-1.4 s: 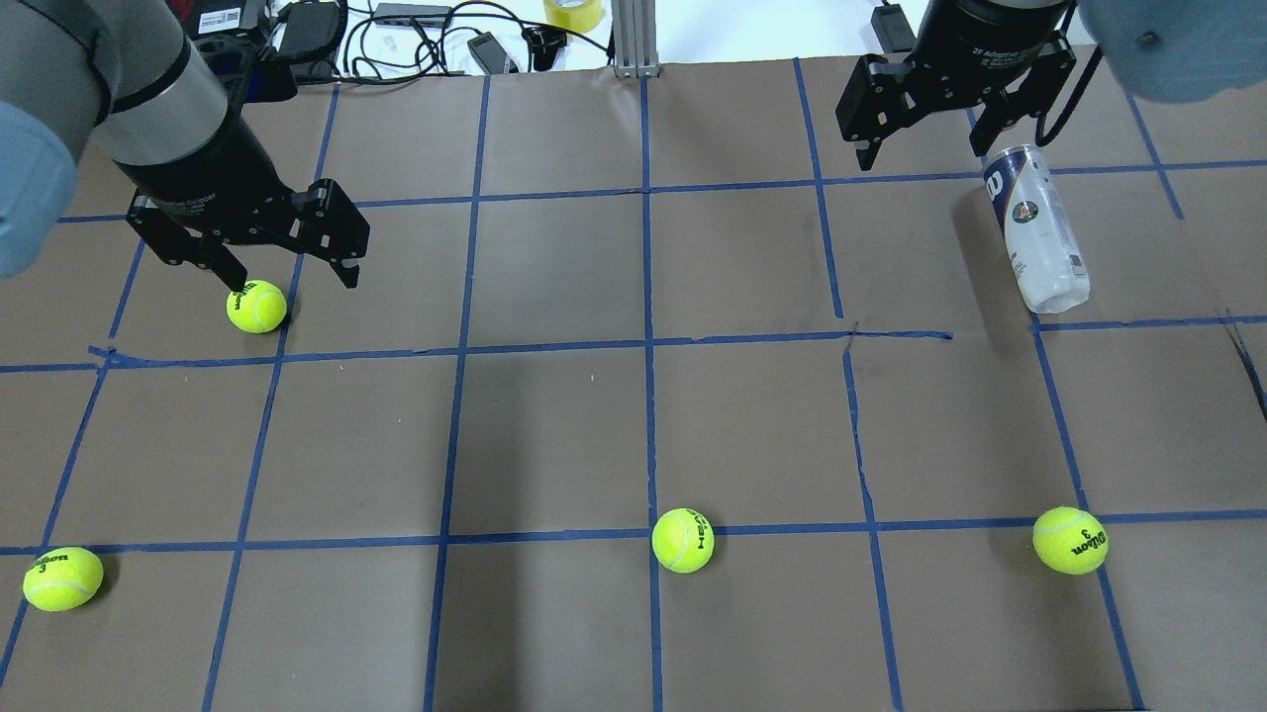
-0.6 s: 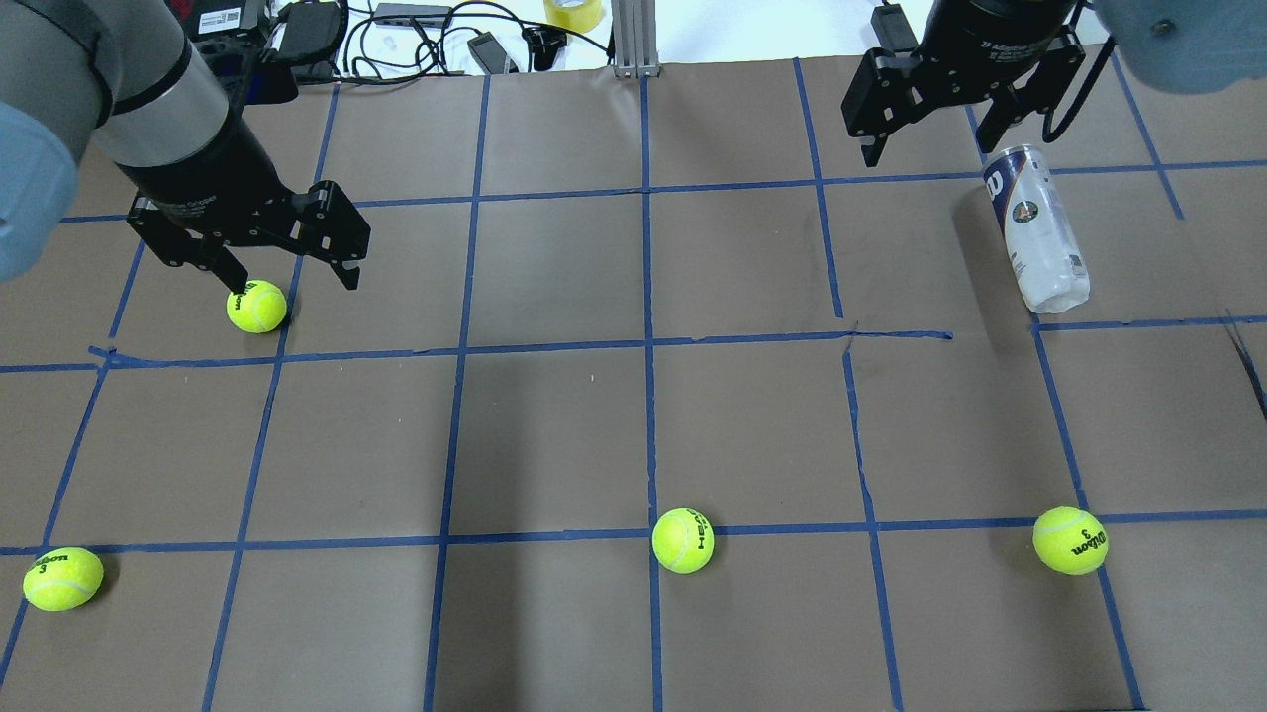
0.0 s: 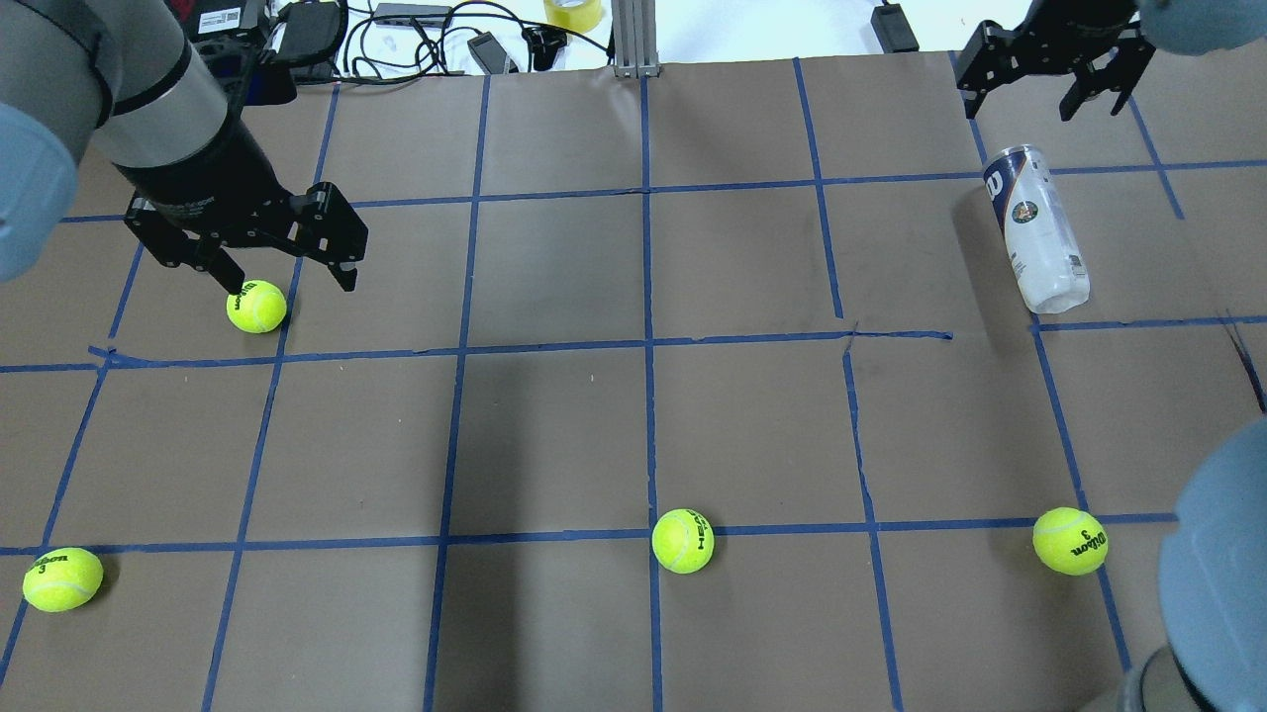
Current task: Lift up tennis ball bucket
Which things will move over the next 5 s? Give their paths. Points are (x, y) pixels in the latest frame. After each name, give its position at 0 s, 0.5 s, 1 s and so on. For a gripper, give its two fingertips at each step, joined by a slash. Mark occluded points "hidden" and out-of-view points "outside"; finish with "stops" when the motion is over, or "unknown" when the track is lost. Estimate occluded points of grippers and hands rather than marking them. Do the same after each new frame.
white and blue tennis ball can: (1035, 229) (1035, 229) (1035, 229) (1037, 229) (1041, 228) (1038, 211) (928, 208) (781, 211) (715, 240) (669, 275) (637, 299)
robot's left gripper: (245, 286)/(348, 282) (243, 287)/(347, 283) (243, 286)/(347, 283) (243, 286)/(347, 282) (242, 286)/(347, 283) (243, 288)/(347, 284) (241, 286)/(345, 282) (233, 278)/(337, 274) (222, 269)/(327, 263) (184, 255)/(290, 249) (171, 252)/(278, 246)
robot's right gripper: (973, 107)/(1061, 108) (1018, 89)/(1092, 86) (1004, 134)/(1069, 130) (989, 171)/(1049, 164) (992, 173)/(1041, 166) (986, 151)/(1035, 141) (857, 142)/(901, 114) (682, 202)/(700, 153) (580, 285)/(577, 233) (572, 309)/(568, 256) (591, 242)/(606, 174)

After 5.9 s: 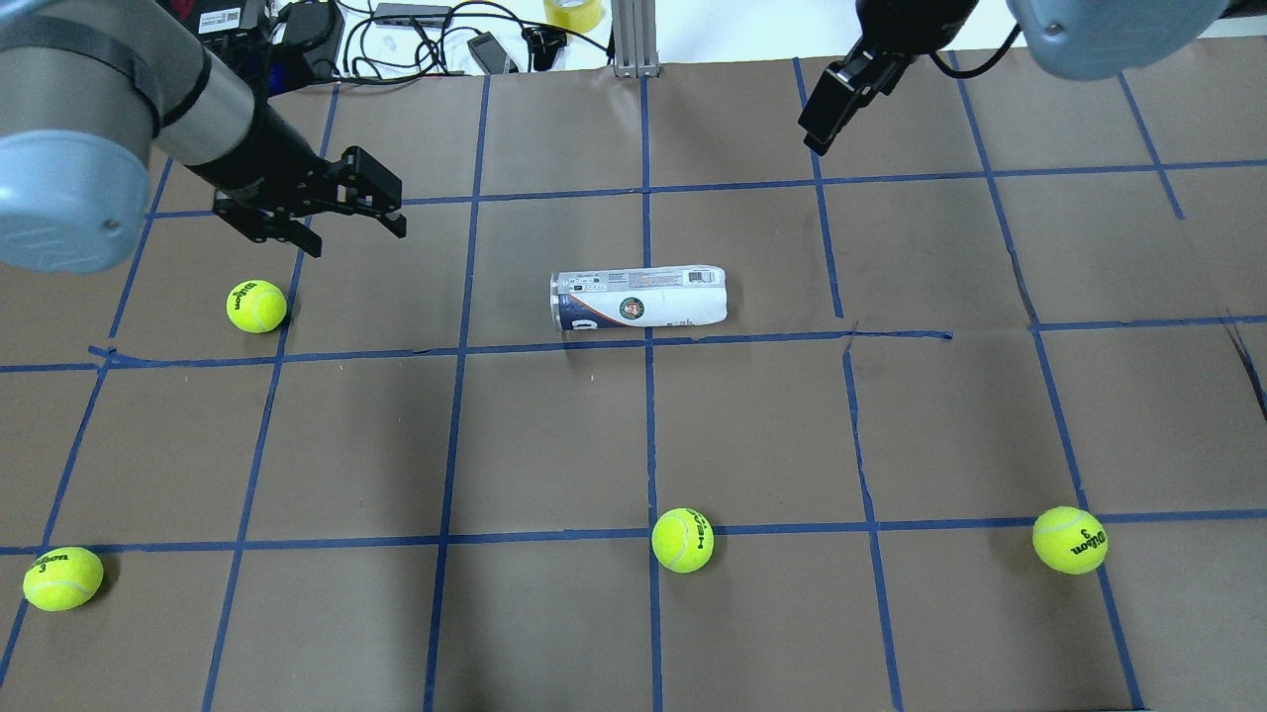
white and blue tennis ball can: (637, 299) (637, 299) (637, 299) (637, 299) (639, 298) (639, 291) (588, 233) (503, 163) (503, 178) (526, 215) (521, 216)
robot's left gripper: (319, 249)/(398, 231) (430, 262)/(488, 237) (492, 282)/(539, 253) (546, 305)/(590, 278) (567, 315)/(609, 288) (596, 281)/(607, 271) (566, 179)/(568, 177) (500, 123)/(503, 121) (518, 146)/(521, 146) (545, 187)/(548, 187) (532, 184)/(577, 186)
robot's right gripper: (816, 148)/(878, 93) (833, 169)/(910, 125) (861, 144)/(964, 125) (865, 140)/(973, 132) (866, 141)/(974, 133) (865, 143)/(973, 135) stops

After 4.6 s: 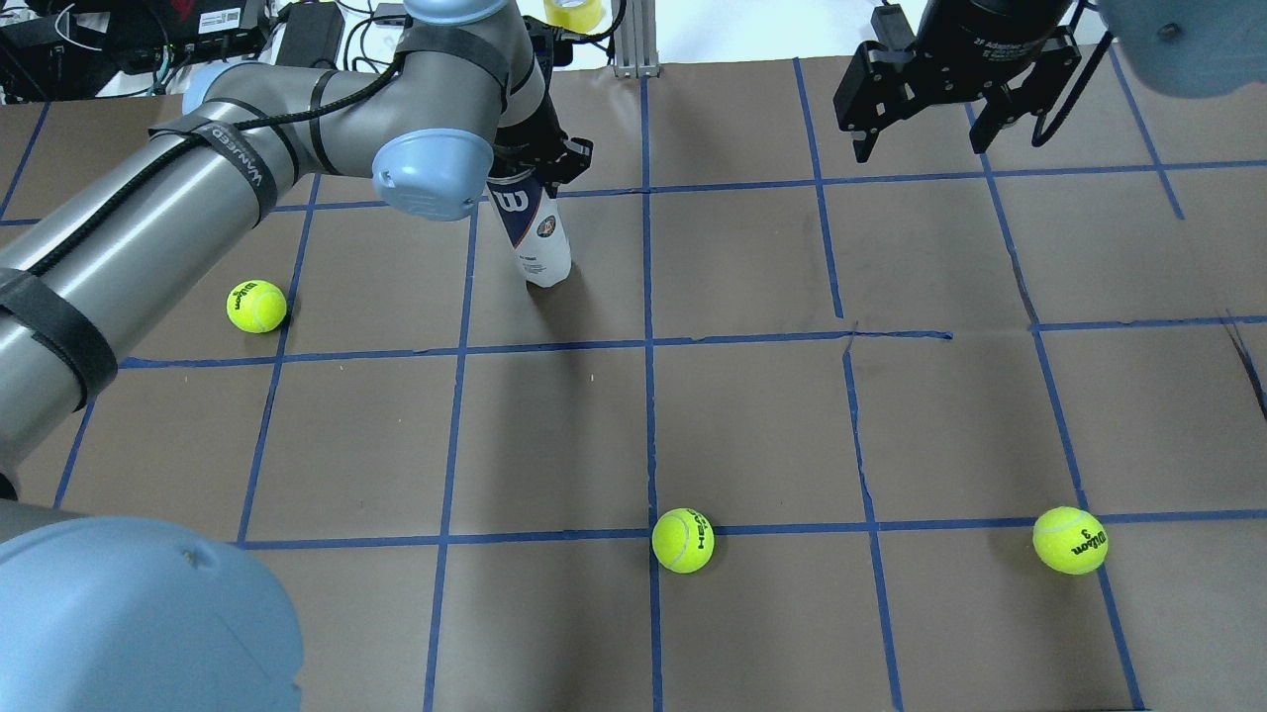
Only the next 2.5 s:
robot's left gripper: (546, 190)/(549, 190) (530, 182)/(580, 183) (480, 140)/(565, 141) (335, 148)/(436, 146) (230, 193)/(333, 186) (248, 217)/(348, 206)

